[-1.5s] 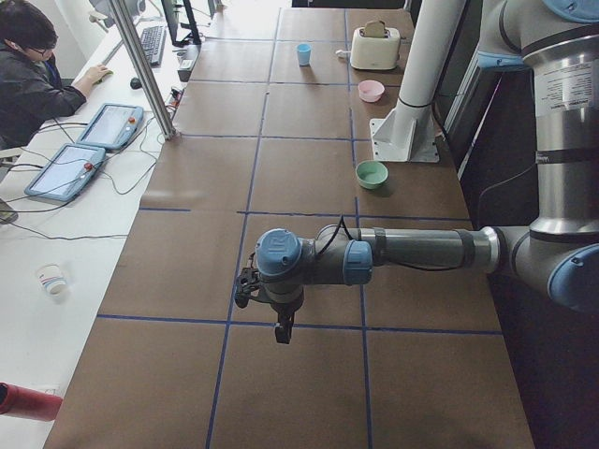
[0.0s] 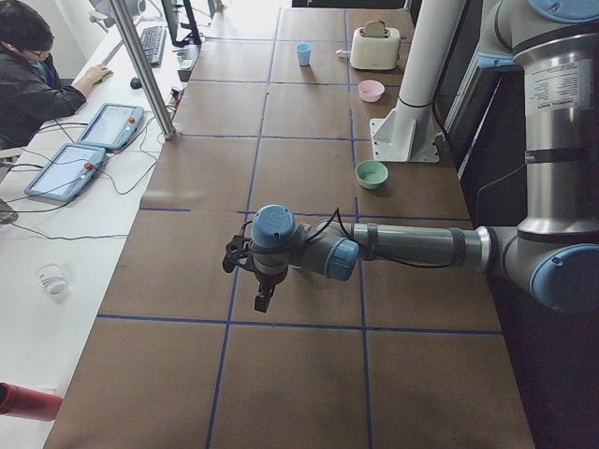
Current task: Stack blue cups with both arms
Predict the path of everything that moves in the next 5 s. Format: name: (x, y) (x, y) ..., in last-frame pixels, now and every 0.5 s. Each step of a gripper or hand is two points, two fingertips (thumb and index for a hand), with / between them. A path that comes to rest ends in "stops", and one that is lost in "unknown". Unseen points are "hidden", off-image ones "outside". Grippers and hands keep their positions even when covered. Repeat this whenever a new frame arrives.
light blue cup: hidden hidden hidden (299, 256) (292, 228) (283, 197) (282, 163) (290, 133) (294, 129) (294, 129) hidden
left gripper: (260, 311)/(266, 299) (271, 298)/(276, 287) (283, 286)/(287, 276) (294, 273)/(297, 264) (286, 240)/(289, 233) (276, 205)/(279, 200) (276, 168)/(278, 164) (287, 138)/(288, 134) (292, 137)/(293, 132) (289, 134)/(291, 128) (277, 153)/(276, 146)
person's hand: (101, 66)/(110, 70) (83, 56)/(90, 59) (65, 46)/(70, 49) (46, 35)/(49, 38) (44, 35)/(47, 38) stops

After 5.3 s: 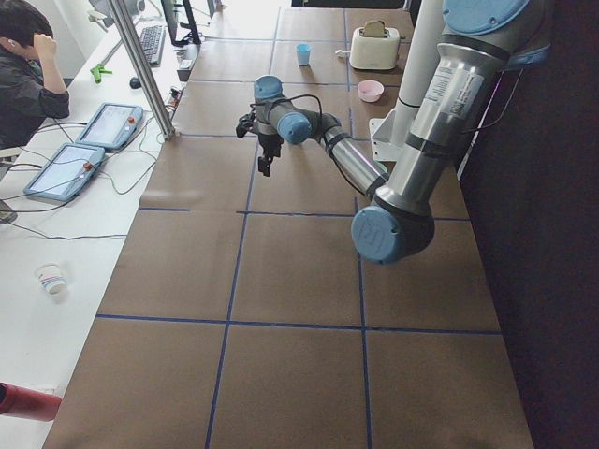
light blue cup: (303, 54) (303, 54) (303, 54) (303, 54) (303, 54) (303, 54) (299, 55) (295, 55) (293, 64) (294, 83) (295, 101)
left gripper: (266, 176)/(261, 170) (279, 243)/(278, 234) (293, 309)/(295, 298) (296, 325)/(299, 312) stops
right gripper: outside outside (299, 18)/(299, 14) (299, 30)/(299, 26) (300, 41)/(300, 37) (303, 49)/(303, 46) (299, 50)/(299, 46) (295, 50)/(295, 47) (294, 59)/(294, 55) (296, 78)/(295, 73) (298, 96)/(297, 91)
person's hand: (43, 36)/(49, 39) (43, 36)/(49, 39) (43, 36)/(49, 39) (44, 37)/(49, 40) (44, 36)/(48, 40) (43, 36)/(48, 39) (38, 34)/(40, 36) (34, 33)/(32, 33) (30, 33)/(27, 31) stops

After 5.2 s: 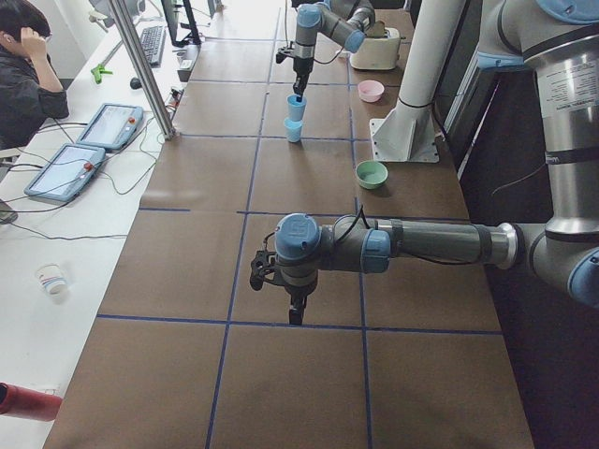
light blue cup: (296, 108) (294, 118) (293, 125) stops
right gripper: (299, 102)/(298, 97) (298, 106)/(297, 100) (296, 108)/(295, 102) (291, 100)/(290, 94) (281, 66)/(280, 60) (274, 40)/(273, 36) outside outside outside outside outside

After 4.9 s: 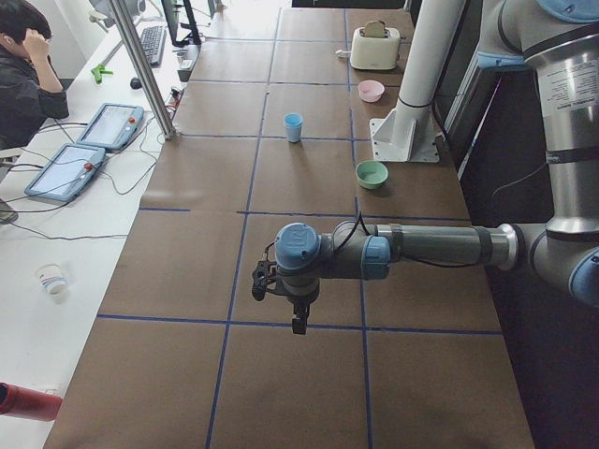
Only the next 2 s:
person's hand: (29, 34)/(28, 29) (30, 34)/(29, 28) (34, 34)/(34, 29) (42, 35)/(45, 33) (50, 36)/(56, 38)

